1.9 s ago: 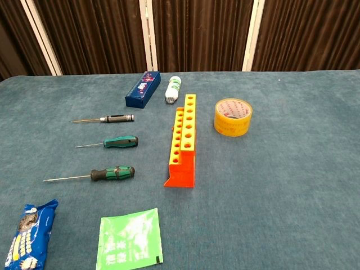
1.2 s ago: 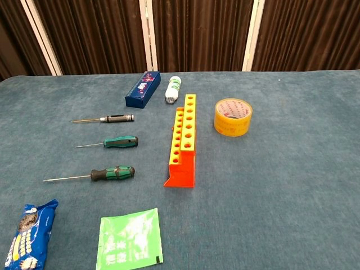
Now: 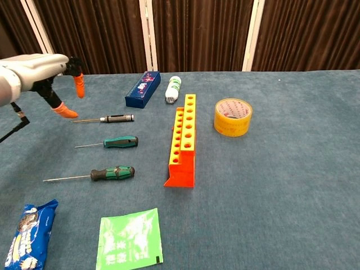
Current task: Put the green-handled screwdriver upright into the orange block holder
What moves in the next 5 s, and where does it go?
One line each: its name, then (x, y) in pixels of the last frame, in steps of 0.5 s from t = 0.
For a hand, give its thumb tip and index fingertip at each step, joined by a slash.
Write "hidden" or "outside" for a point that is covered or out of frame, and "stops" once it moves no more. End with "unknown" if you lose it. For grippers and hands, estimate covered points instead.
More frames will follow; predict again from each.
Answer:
teal-green-handled screwdriver: (110, 143) (110, 143) (110, 143) (110, 143) (121, 138) (151, 92) (172, 39) (197, 45) (196, 57) (190, 67) (194, 74)
robot hand with orange fingertips: (76, 116)/(81, 97) (100, 136)/(104, 116) (118, 143)/(121, 128) (127, 148)/(128, 136) (138, 140)/(138, 128) (166, 81)/(164, 70) (181, 17)/(177, 8) (206, 22)/(202, 14) (204, 37)/(200, 28) (197, 47)/(194, 38) (203, 55)/(200, 46)

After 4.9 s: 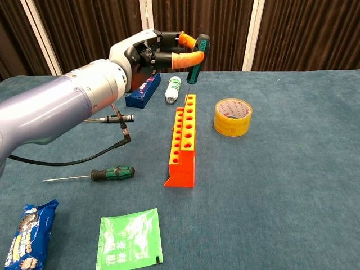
teal-green-handled screwdriver: (193, 75) (198, 73) (199, 77) (199, 82) (197, 93) (195, 103) (191, 109) (188, 114) stops
robot hand with orange fingertips: (202, 56)/(199, 47) (207, 53)/(204, 45) (207, 58)/(204, 50) (206, 64)/(204, 56) (205, 78)/(201, 68) (202, 88)/(200, 78) (198, 95)/(195, 83) (195, 102)/(192, 87) (195, 110)/(195, 82) (191, 97)/(189, 60) (160, 66)/(181, 47)

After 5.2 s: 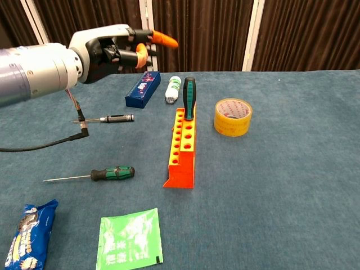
robot hand with orange fingertips: (142, 52)/(177, 45) (154, 51)/(193, 55) (162, 59)/(201, 65) (165, 63)/(206, 69) (168, 66)/(209, 72) (170, 67)/(213, 74) (171, 67)/(215, 74) (169, 60)/(215, 66) (156, 47)/(195, 44) (89, 67)/(114, 26) (10, 96)/(34, 19)

